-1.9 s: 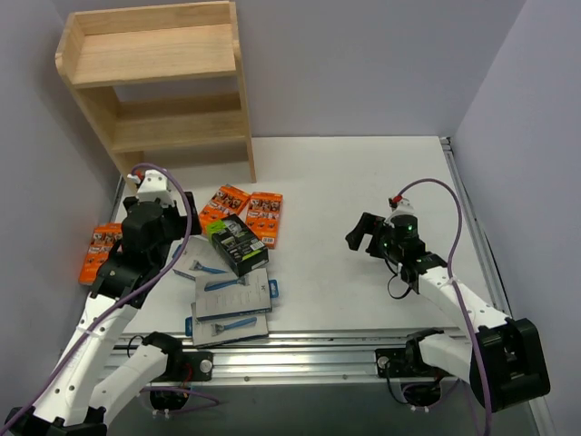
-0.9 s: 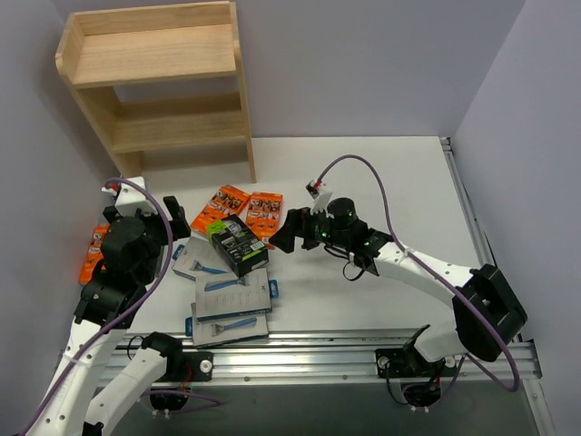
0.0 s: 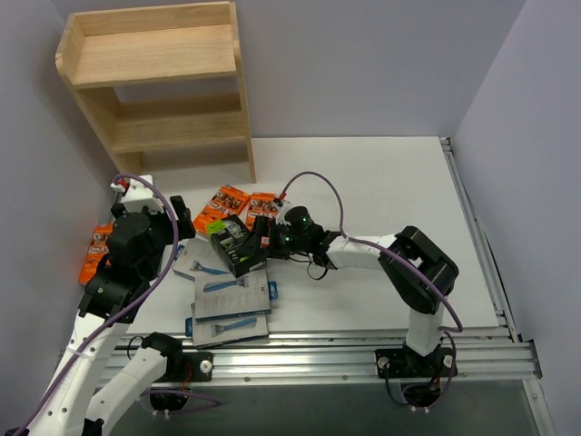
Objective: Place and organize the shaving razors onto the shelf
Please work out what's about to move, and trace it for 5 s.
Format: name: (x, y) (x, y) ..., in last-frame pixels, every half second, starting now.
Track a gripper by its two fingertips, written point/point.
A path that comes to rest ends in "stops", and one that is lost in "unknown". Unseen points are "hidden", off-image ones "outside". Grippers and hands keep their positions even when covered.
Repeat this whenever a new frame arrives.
black and green razor box: (236, 245) (227, 249) (220, 257) (238, 246) (266, 224) (290, 205) (293, 199) (293, 198) (293, 202) (292, 206) (290, 205)
robot's left gripper: (152, 213)/(187, 209) (152, 213)/(187, 209) (152, 213)/(187, 209) (153, 213)/(188, 209) (178, 212)/(211, 214) (223, 207)/(245, 208) (239, 206)/(251, 203) (248, 198)/(255, 195) (260, 199)/(262, 195) (264, 202)/(264, 200) (258, 202)/(262, 200)
robot's right gripper: (237, 253)/(259, 255) (233, 259)/(244, 264) (231, 253)/(239, 258) (257, 215)/(265, 220) (280, 202)/(287, 206) (307, 185)/(311, 190) (314, 179)/(315, 184) (316, 178)/(313, 186) (314, 182)/(313, 187) (312, 186)/(311, 190) (310, 183)/(309, 186)

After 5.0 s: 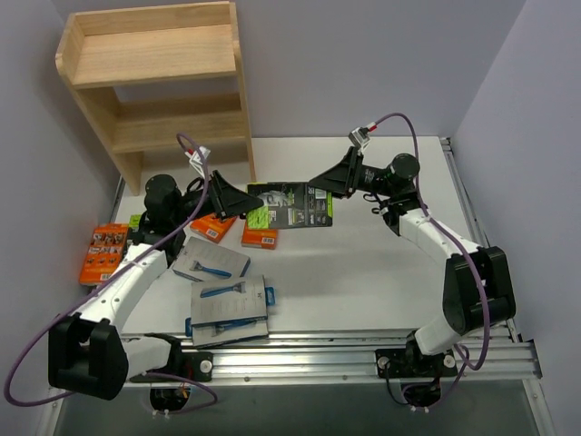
black and green razor box: (290, 205) (245, 186) (186, 116) (166, 87) (147, 58) (125, 42) (89, 37) (79, 35) (78, 36) (83, 44) (83, 45)
robot's left gripper: (258, 202)/(262, 200) (208, 179)/(215, 175) (145, 105)/(160, 102) (128, 83)/(145, 77) (113, 52)/(132, 46) (103, 39)/(123, 35) (65, 58)/(84, 51) (54, 67)/(79, 56) (49, 81)/(82, 62) (44, 87)/(78, 67) (29, 84)/(64, 63)
robot's right gripper: (310, 183)/(309, 186) (314, 174)/(317, 184) (316, 182)/(328, 191) (319, 187)/(335, 193) (316, 194)/(334, 198) (313, 199)/(332, 202) stops

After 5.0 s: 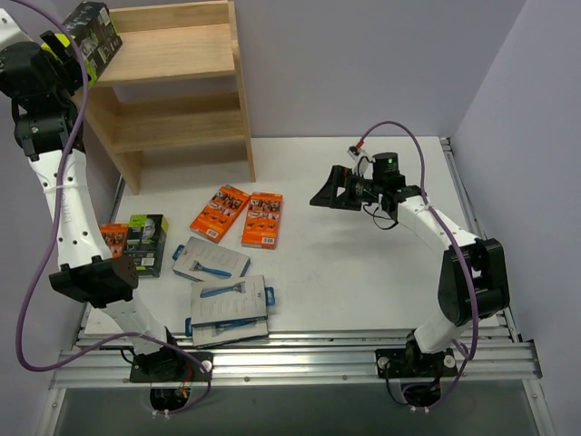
robot's left gripper: (31, 86)/(65, 65) (34, 101)/(60, 80) (118, 61)/(120, 61) (142, 63)/(149, 62) (130, 56)/(144, 54) (111, 48)/(129, 43) (101, 43)/(127, 35) (99, 42)/(132, 33) (122, 41)/(156, 35) (142, 59)/(178, 55) (46, 83)/(65, 76)

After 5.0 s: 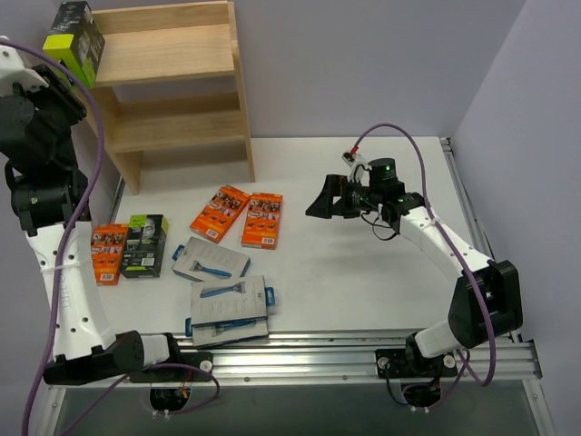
black and green razor box: (74, 45) (74, 45) (74, 44) (75, 41) (80, 36) stops
robot's left gripper: (42, 86)/(62, 79) (44, 96)/(57, 90) (44, 74)/(55, 69) (53, 72)/(62, 68) (59, 64)/(67, 60) (55, 67)/(74, 58) (38, 83)/(70, 66) (55, 118)/(85, 98) (124, 207)/(148, 189) (109, 241)/(125, 218) (106, 253)/(117, 234)
robot's right gripper: (307, 212)/(327, 211) (302, 215)/(322, 213) (301, 217)/(321, 215) (300, 219)/(320, 218) (300, 220)/(319, 219) (301, 218)/(320, 218) (302, 220)/(322, 219) (302, 220)/(322, 219) (272, 252)/(293, 247) (229, 248)/(247, 247) (206, 238)/(217, 238)

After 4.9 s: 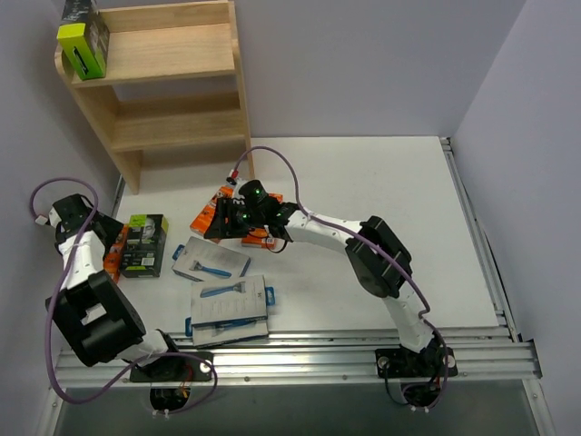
black and green razor box: (144, 246) (144, 246) (159, 240) (206, 234) (231, 237) (234, 238) (234, 237) (235, 235) (237, 234) (241, 234) (244, 235)
orange razor pack: (220, 213) (220, 213) (221, 213) (256, 214) (281, 216) (285, 217) (285, 217) (286, 216) stops
orange razor pack: (262, 220) (262, 220) (262, 220) (291, 219) (313, 217) (318, 216) stops
grey pack with blue razor: (211, 263) (211, 263) (213, 263) (242, 271) (262, 281) (265, 283) (265, 284) (266, 284) (268, 285) (272, 287) (274, 288)
grey pack with blue razor: (230, 300) (230, 300) (230, 300) (238, 310) (246, 318) stops
grey pack with blue razor: (229, 322) (229, 322) (229, 322) (228, 328) (229, 333) stops
robot's left gripper: (106, 251)/(118, 232) (110, 260)/(121, 243) (124, 248)/(136, 235) (174, 230)/(189, 222) (199, 232)/(217, 227) (179, 223)/(197, 216) (204, 231)/(221, 225) (217, 220)/(232, 216) (229, 219)/(243, 217) (237, 217)/(251, 216) (246, 216)/(258, 216)
robot's right gripper: (205, 237)/(217, 236) (222, 254)/(233, 254) (252, 233)/(262, 234) (270, 237)/(280, 238) (270, 236)/(283, 237) (252, 234)/(271, 236) (243, 237)/(261, 242) (243, 234)/(259, 241) (242, 231)/(259, 239) (243, 226)/(261, 235) (246, 228)/(262, 234)

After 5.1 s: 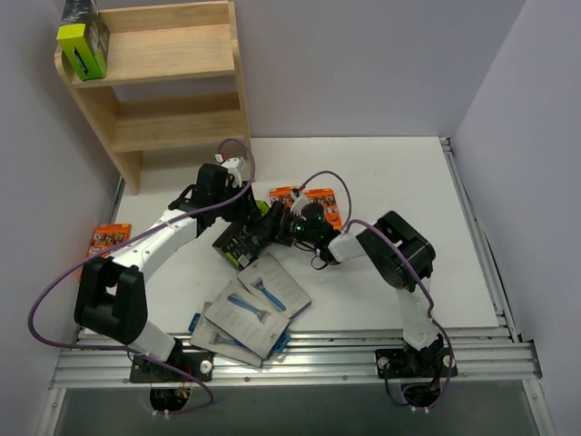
black and green razor box: (245, 235) (240, 237) (235, 239) (234, 240) (234, 240) (234, 240) (230, 243) (225, 248) stops
robot's left gripper: (250, 215)/(262, 215) (260, 215)/(270, 215) (214, 211)/(227, 208) (207, 219)/(220, 216) (210, 220)/(223, 217) (212, 221)/(224, 218) (212, 222)/(225, 218) (213, 222)/(225, 218) (211, 222)/(224, 218) (211, 228)/(221, 225) (202, 250)/(202, 250)
robot's right gripper: (246, 229)/(263, 236) (248, 234)/(261, 236) (258, 189)/(271, 189) (261, 195)/(268, 195) (266, 214)/(272, 214) (260, 215)/(266, 214) (254, 216)/(261, 216) (248, 225)/(249, 225) (239, 189)/(240, 189) (244, 207)/(258, 208) (251, 218)/(255, 218)

